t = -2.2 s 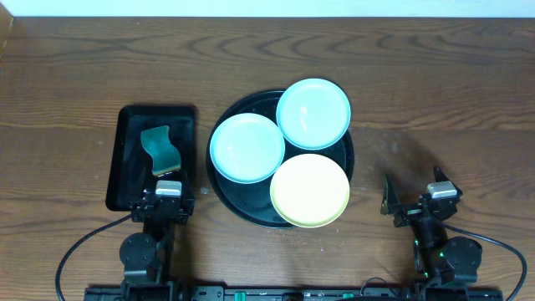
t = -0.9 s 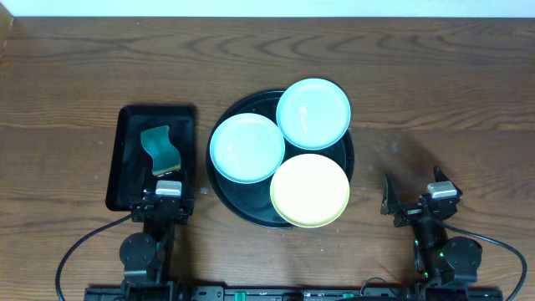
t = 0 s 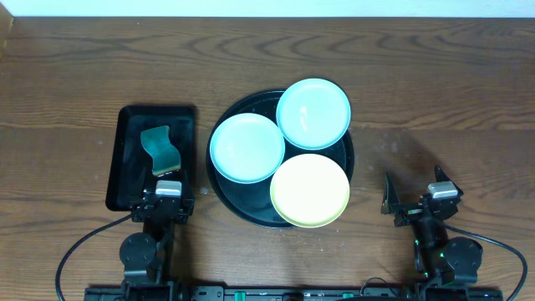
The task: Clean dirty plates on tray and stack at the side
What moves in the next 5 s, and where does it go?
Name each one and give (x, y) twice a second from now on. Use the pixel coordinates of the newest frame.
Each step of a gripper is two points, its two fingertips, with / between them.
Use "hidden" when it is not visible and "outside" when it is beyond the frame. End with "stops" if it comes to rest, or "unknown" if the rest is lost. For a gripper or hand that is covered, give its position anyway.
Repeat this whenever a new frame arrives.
robot's left gripper: (147, 170)/(184, 173) (147, 171)/(183, 173) (126, 148)/(168, 149) (155, 121)/(190, 123) (165, 130)/(198, 125) (124, 134)/(159, 123) (116, 137)/(151, 124) (121, 140)/(155, 128) (140, 148)/(167, 139) (151, 154)/(171, 148) (151, 150)/(165, 145)
robot's right gripper: (388, 174)/(434, 167) (390, 172)/(436, 167) (405, 122)/(457, 117) (386, 95)/(428, 95) (318, 110)/(341, 111) (280, 142)/(291, 141) (282, 147)/(287, 146) (283, 148)/(283, 148) stops

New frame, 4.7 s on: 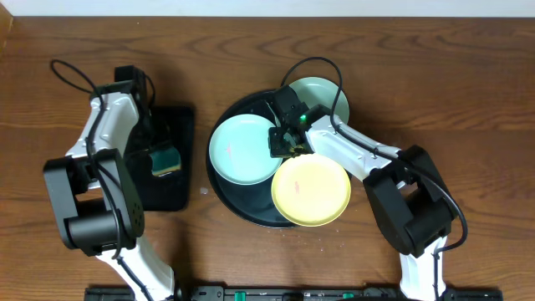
green and yellow sponge: (160, 150) (161, 151) (161, 152) (162, 136) (203, 142) (237, 155) (234, 157) (236, 150) (224, 131) (195, 119) (180, 125)
mint green plate: (312, 112) (312, 112) (312, 112) (311, 111) (311, 111) (308, 109) (308, 109) (308, 110) (311, 112) (307, 112) (298, 109)
robot's left gripper: (146, 155)/(161, 150) (153, 150)/(167, 145) (160, 151)/(162, 150) (154, 137)/(157, 136) (211, 132)/(213, 132) (234, 149)/(236, 148) (233, 151)/(235, 150) (236, 155)/(238, 154) (231, 126)/(233, 125) (188, 113)/(190, 112) (175, 117)/(177, 116)
robot's right gripper: (282, 148)/(282, 148) (282, 148)/(282, 148) (282, 148)/(282, 148) (282, 148)/(282, 148) (282, 148)/(282, 148) (282, 148)/(282, 148) (283, 148)/(283, 148) (282, 148)/(282, 148) (281, 147)/(281, 147) (277, 149)/(277, 149) (278, 132)/(278, 132)

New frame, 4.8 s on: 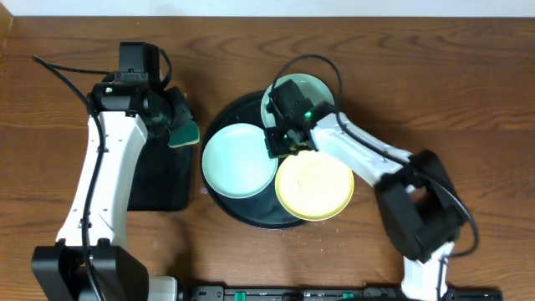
mint green plate: (240, 161) (259, 142) (270, 122) (270, 110) (313, 123) (382, 126) (389, 146) stops
yellow plate: (314, 184) (314, 184) (314, 184) (314, 184) (314, 184) (314, 184) (314, 184) (314, 184) (314, 184) (313, 184) (292, 178)
robot's right gripper: (273, 147)/(273, 147) (303, 119)/(303, 119) (296, 113)/(296, 113) (295, 113)/(295, 113) (334, 109)/(334, 109) (450, 130)/(450, 130) (425, 151)/(425, 151) (407, 136)/(421, 139) (350, 166)/(362, 164) (347, 174)/(351, 173) (331, 174)/(331, 174)

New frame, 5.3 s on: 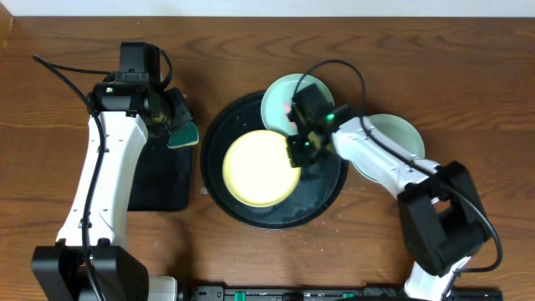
green and yellow sponge: (180, 125) (198, 143) (235, 167) (247, 173) (247, 170) (247, 166) (231, 167) (245, 176) (230, 156) (213, 152) (195, 148)
yellow plate: (262, 168) (250, 170) (249, 170) (249, 170) (248, 169) (247, 168) (247, 167) (247, 169) (247, 168) (256, 153) (266, 139)
robot's left gripper: (174, 119)/(176, 118) (194, 134)/(196, 133) (236, 170)/(238, 169) (259, 169)/(261, 169) (227, 163)/(229, 162) (251, 165)/(253, 165) (222, 162)/(224, 162) (245, 170)/(247, 169) (227, 146)/(228, 146) (178, 135)/(180, 135) (174, 138)/(176, 137)
robot's right gripper: (294, 158)/(294, 158) (285, 164)/(285, 164) (285, 164)/(285, 164) (285, 164)/(285, 164) (283, 163)/(283, 163) (283, 163)/(283, 163) (283, 164)/(283, 164) (283, 164)/(283, 164) (283, 164)/(283, 164) (287, 156)/(287, 156) (299, 133)/(299, 133)

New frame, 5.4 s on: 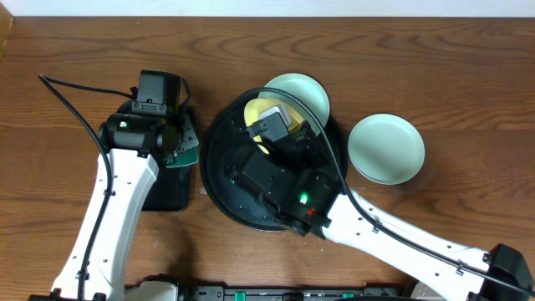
mint green plate: (293, 109) (293, 109) (293, 109) (293, 109) (293, 109) (293, 109) (293, 109) (293, 109) (292, 111) (279, 127) (260, 153)
yellow plate: (274, 127) (278, 120) (267, 157) (367, 123) (383, 136) (385, 147) stops
robot's left gripper: (174, 138)/(176, 137) (174, 138)/(176, 137) (174, 138)/(176, 137) (174, 138)/(176, 137) (174, 137)/(176, 137) (174, 136)/(176, 136) (174, 135)/(176, 134) (177, 137)/(179, 137) (177, 137)/(179, 137) (177, 138)/(179, 137) (187, 138)/(189, 137)
robot's right gripper: (307, 124)/(307, 124) (312, 127)/(312, 127) (305, 141)/(305, 141) (416, 126)/(416, 126) (437, 153)/(437, 153) (408, 141)/(424, 146) (339, 78)/(358, 76) (321, 95)/(330, 93) (325, 97)/(325, 97) (312, 112)/(312, 112) (294, 150)/(294, 150)

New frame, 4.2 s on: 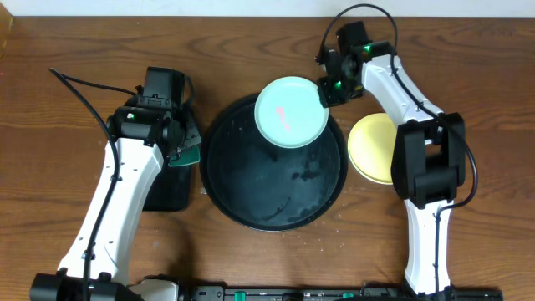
green and yellow sponge: (183, 145) (188, 145) (212, 148) (250, 154) (257, 160) (248, 168) (262, 148) (249, 146) (237, 144) (211, 141) (178, 138)
mint green plate: (291, 112) (272, 138) (260, 153) (260, 153) (259, 154) (258, 157) (257, 156) (257, 156) (257, 156) (262, 146) (272, 130)
robot's left gripper: (177, 138)/(179, 137) (178, 138)/(180, 137) (211, 135)/(213, 134) (246, 150)/(247, 150) (260, 145)/(262, 145) (247, 164)/(249, 164) (257, 139)/(259, 139) (246, 162)/(248, 162) (255, 144)/(257, 144) (196, 112)/(198, 111) (144, 124)/(146, 123)
robot's right gripper: (322, 101)/(322, 101) (298, 124)/(298, 124) (294, 150)/(294, 150) (294, 150)/(294, 150) (294, 150)/(294, 150) (291, 151)/(291, 151) (291, 151)/(291, 151) (291, 152)/(291, 152) (291, 152)/(291, 152) (293, 151)/(293, 151) (315, 122)/(315, 122)

